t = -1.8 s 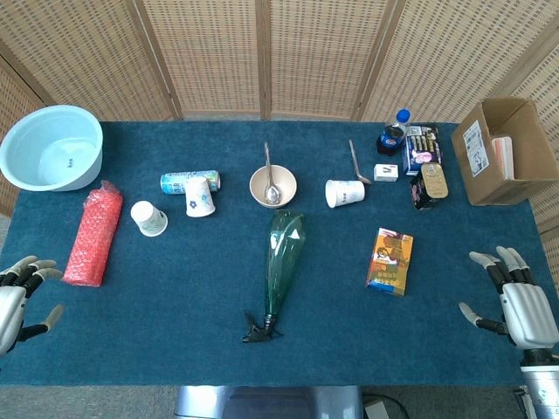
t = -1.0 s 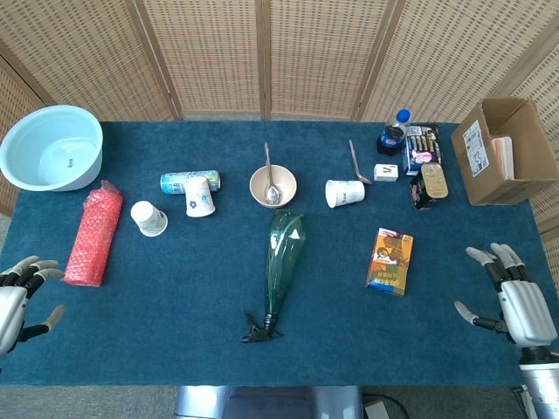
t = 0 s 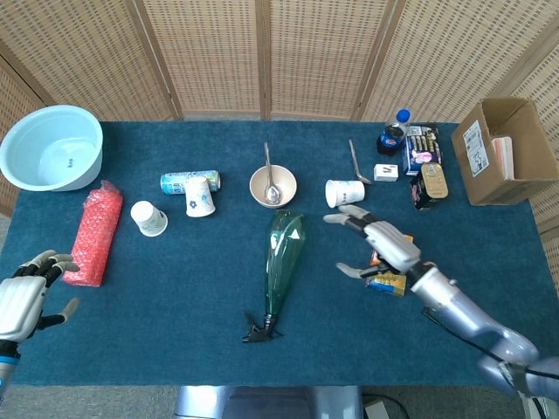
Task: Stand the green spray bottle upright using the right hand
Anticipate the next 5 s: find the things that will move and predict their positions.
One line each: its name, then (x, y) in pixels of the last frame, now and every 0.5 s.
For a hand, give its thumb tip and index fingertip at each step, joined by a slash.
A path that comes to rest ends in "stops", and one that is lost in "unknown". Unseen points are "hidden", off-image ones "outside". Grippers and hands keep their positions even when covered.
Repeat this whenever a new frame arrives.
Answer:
green spray bottle: (279, 269) (279, 269) (279, 269) (276, 268) (305, 273) (328, 274) (333, 274) (333, 274) (333, 274) (333, 274) (337, 278)
flat orange box: (390, 261) (390, 261) (390, 261) (390, 261) (390, 261) (396, 263) (401, 264) (401, 264) (401, 264) (401, 264) (406, 265)
left robot hand: (76, 299)/(79, 269) (72, 299)/(73, 269) (67, 301)/(67, 270) (64, 301)/(65, 271) (73, 297)/(75, 267) (81, 293)/(83, 263) (79, 291)/(81, 260) stops
right robot hand: (337, 265)/(324, 218) (285, 274)/(263, 232) (268, 270)/(246, 231) (274, 268)/(253, 232) (307, 271)/(289, 235) (323, 277)/(313, 234) (319, 291)/(303, 246) (311, 302)/(286, 262) (314, 304)/(289, 270) (320, 306)/(296, 276) (318, 308)/(297, 279)

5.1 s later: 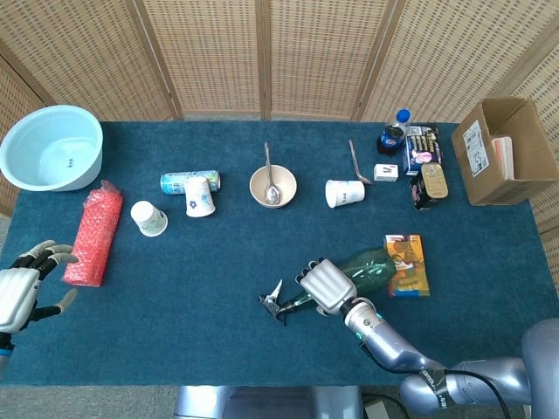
green spray bottle: (338, 279) (327, 277) (300, 259) (301, 234) (309, 222) (321, 220) (332, 222) (340, 227) (346, 233) (349, 235) (349, 237)
right robot hand: (317, 308)/(297, 280) (304, 306)/(286, 277) (283, 274)/(276, 244) (291, 237)/(295, 205) (301, 225)/(308, 193) (314, 222)/(324, 190) (327, 224)/(338, 193) (335, 233)/(346, 201) (339, 239)/(349, 206) (342, 242)/(350, 208) (343, 246)/(350, 211)

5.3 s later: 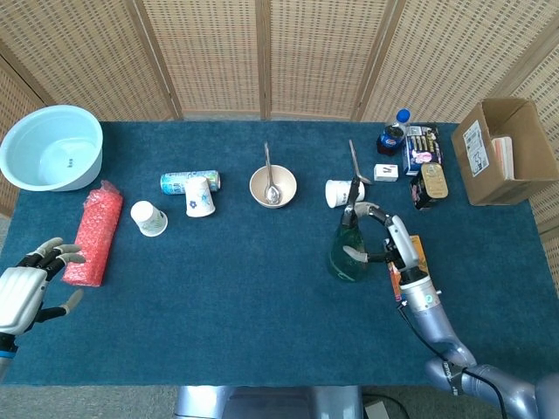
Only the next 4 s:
left robot hand: (81, 292)/(85, 261) (84, 292)/(87, 261) (83, 293)/(87, 262) (83, 294)/(87, 263) (83, 294)/(87, 264) (83, 295)/(87, 264) (83, 295)/(87, 264) (75, 298)/(77, 268) (60, 310)/(59, 284)
right robot hand: (344, 248)/(349, 212) (347, 250)/(346, 219) (346, 251)/(346, 220) (344, 253)/(343, 221) (340, 257)/(340, 221) (343, 256)/(343, 217) (370, 254)/(373, 214) (432, 260)/(435, 227) (498, 272)/(506, 253)

